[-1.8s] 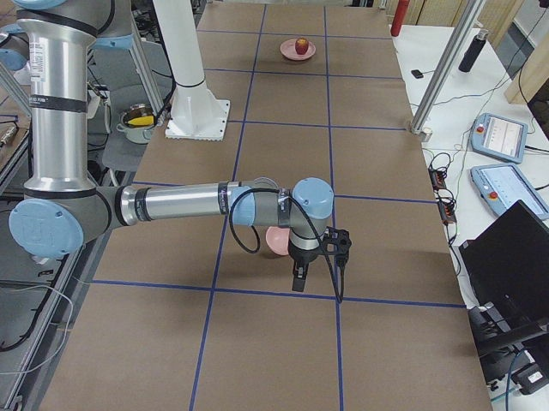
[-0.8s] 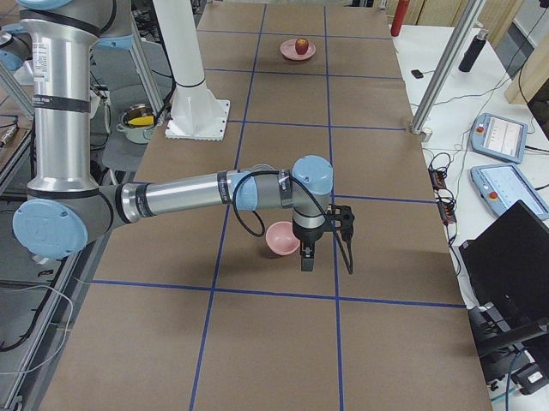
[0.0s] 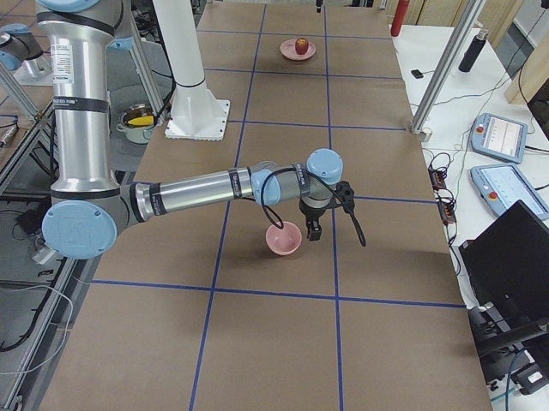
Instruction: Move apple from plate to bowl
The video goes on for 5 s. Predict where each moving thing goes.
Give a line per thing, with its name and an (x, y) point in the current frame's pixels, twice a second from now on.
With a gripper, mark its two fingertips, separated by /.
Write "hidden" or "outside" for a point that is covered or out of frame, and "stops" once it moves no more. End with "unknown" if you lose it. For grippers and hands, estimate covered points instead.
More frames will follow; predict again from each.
pink bowl: (283, 238) (283, 238) (283, 238) (283, 238) (285, 228) hidden hidden hidden hidden (328, 119) (326, 118)
robot's left gripper: (319, 3)/(317, 11) (322, 4)/(321, 12) (324, 5)/(323, 12) (324, 7)/(323, 13) (322, 15)/(323, 21) (319, 21)/(320, 27) (316, 29)/(317, 37) (313, 32)/(314, 40) (309, 36)/(309, 44) (306, 39)/(305, 47) (302, 39)/(301, 48)
robot's right gripper: (305, 209)/(310, 235) (300, 227)/(307, 253) (292, 233)/(299, 258) (285, 235)/(292, 258) (287, 244)/(288, 247) (297, 224)/(297, 225) (310, 197)/(310, 198) (321, 175)/(321, 176) (328, 149)/(328, 150) (326, 135)/(326, 136) (322, 133)/(322, 133)

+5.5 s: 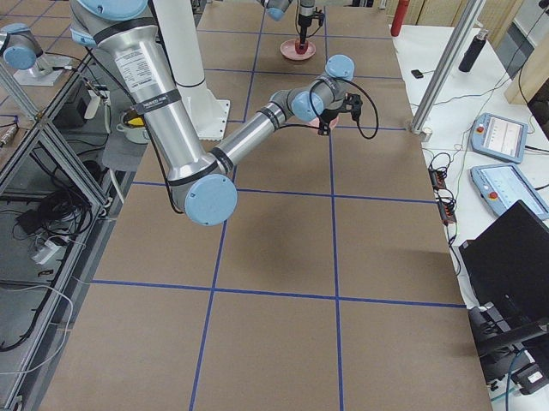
red apple: (301, 46) (296, 40) (299, 38) (303, 37) (305, 37) (307, 37) (310, 46) (313, 55) (316, 64) (320, 90) (321, 105)
robot's left gripper: (301, 40)/(300, 48) (296, 36)/(295, 43) (299, 33)/(298, 40) (303, 32)/(303, 39) (306, 31)/(306, 38) (306, 32)/(307, 39) (307, 32)/(308, 39) (312, 39)/(314, 46) (315, 59)/(319, 66) (317, 82)/(321, 91) (320, 101)/(324, 110)
robot's right gripper: (320, 132)/(320, 133) (317, 131)/(317, 132) (315, 128)/(315, 129) (330, 122)/(330, 122) (325, 121)/(325, 121) (320, 122)/(321, 123) (323, 125)/(323, 129) (336, 117)/(337, 133) (347, 146)/(348, 163) (356, 172)/(357, 191) (363, 187)/(365, 207)

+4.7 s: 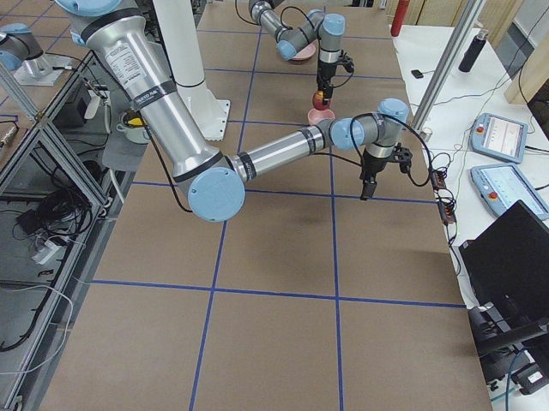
red apple: (321, 101) (321, 108) (321, 115) stops
robot's left gripper: (319, 93)/(323, 102) (319, 105)/(323, 114) (319, 110)/(323, 119) (320, 107)/(324, 118) (329, 77)/(332, 87) (332, 37)/(332, 47) (325, 6)/(324, 14) (318, 3)/(317, 11) (315, 2)/(315, 9) outside/(316, 3) outside
robot's right gripper: (361, 179)/(362, 198) (364, 190)/(367, 211) (365, 191)/(368, 212) (366, 191)/(369, 212) (358, 204)/(361, 227) (343, 231)/(346, 257) (337, 245)/(339, 273) (340, 250)/(341, 279) (333, 254)/(333, 283) (325, 247)/(323, 276) (320, 249)/(318, 278)

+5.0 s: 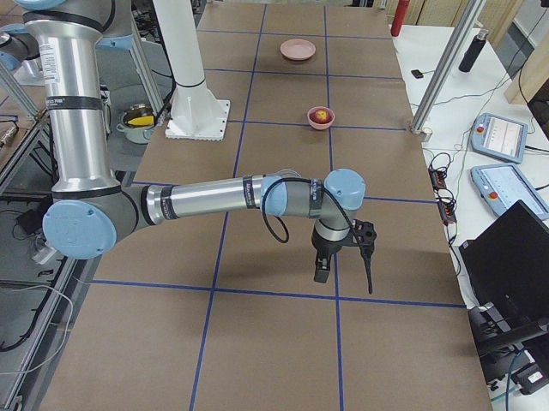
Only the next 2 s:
robot's right gripper: (320, 249)/(318, 278) (317, 256)/(314, 285) stops

